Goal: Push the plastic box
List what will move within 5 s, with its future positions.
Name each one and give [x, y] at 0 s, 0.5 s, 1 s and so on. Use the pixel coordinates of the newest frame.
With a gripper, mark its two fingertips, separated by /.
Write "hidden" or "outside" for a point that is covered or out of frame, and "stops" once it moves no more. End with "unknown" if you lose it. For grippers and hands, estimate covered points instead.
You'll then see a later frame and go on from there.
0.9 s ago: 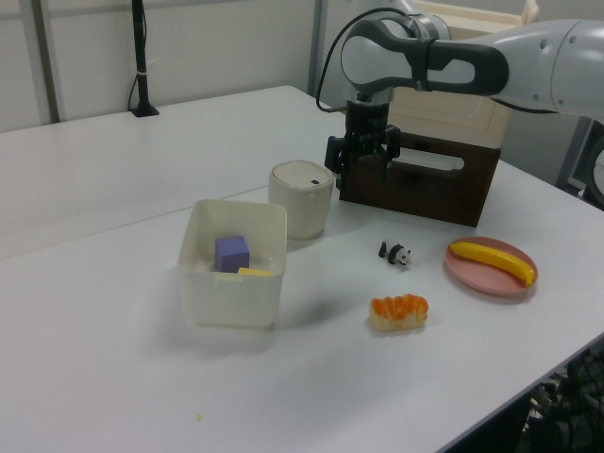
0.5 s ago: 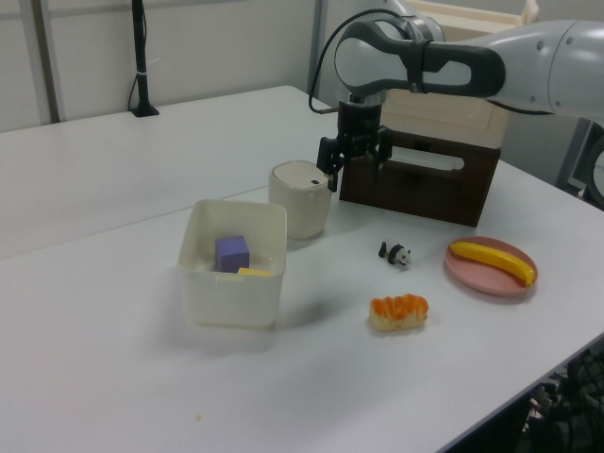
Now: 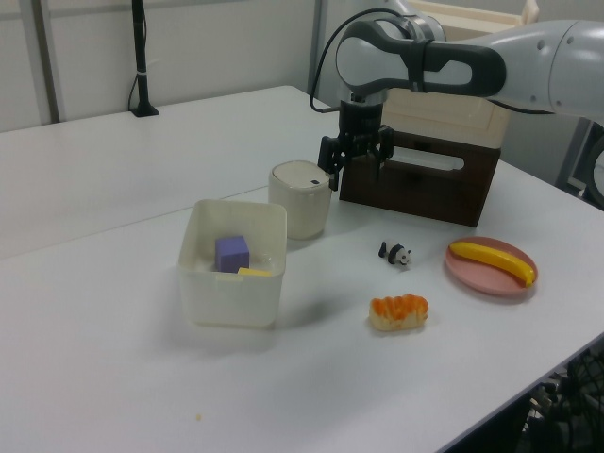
translucent white plastic box: [233, 263] [233, 263] [233, 263] [233, 263] [233, 263] [232, 263] [212, 261] [206, 261] stops
gripper: [373, 180]/[335, 189] [374, 179]/[336, 188] [373, 180]/[336, 189] [358, 185]/[330, 201] [333, 197]/[327, 218] [301, 229]/[296, 253] [276, 233]/[272, 260] [268, 228]/[265, 255] [318, 196]/[296, 219] [363, 172]/[328, 183] [371, 164]/[336, 170]

